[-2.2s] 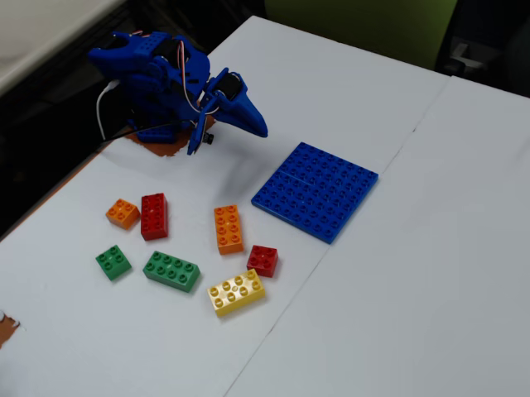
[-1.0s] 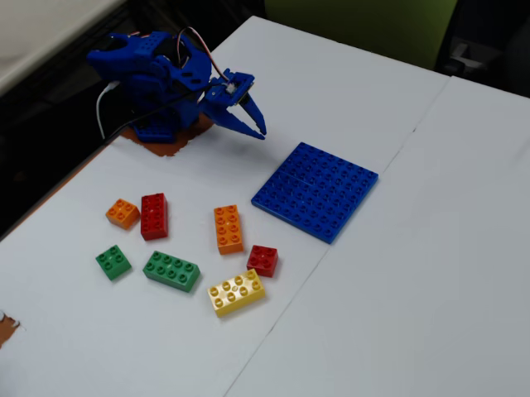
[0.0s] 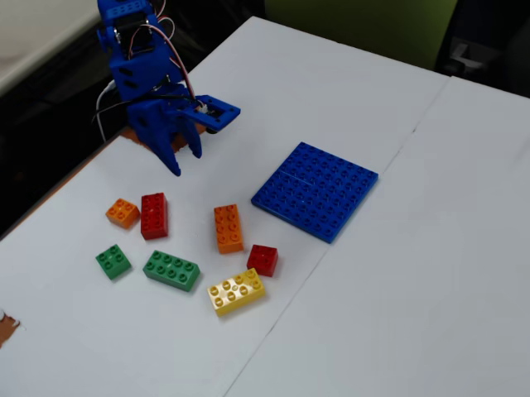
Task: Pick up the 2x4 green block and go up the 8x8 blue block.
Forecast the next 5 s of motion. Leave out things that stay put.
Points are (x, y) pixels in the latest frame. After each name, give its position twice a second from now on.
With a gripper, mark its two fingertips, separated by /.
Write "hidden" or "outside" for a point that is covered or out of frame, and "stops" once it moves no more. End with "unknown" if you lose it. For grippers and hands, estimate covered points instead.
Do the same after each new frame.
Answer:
green 2x4 block: (171, 271) (171, 271) (171, 271) (171, 271) (171, 271) (168, 245) (228, 162) (279, 132) (306, 127) (308, 136) (309, 144)
gripper: (181, 176)/(200, 161) (155, 244)/(178, 221) (145, 276)/(176, 254) (162, 285)/(189, 260) (166, 291)/(188, 269) (166, 275)/(181, 263) (215, 175)/(234, 165) (285, 114)/(302, 100) (303, 159)/(318, 146) (311, 168)/(325, 155) (308, 166)/(321, 153)

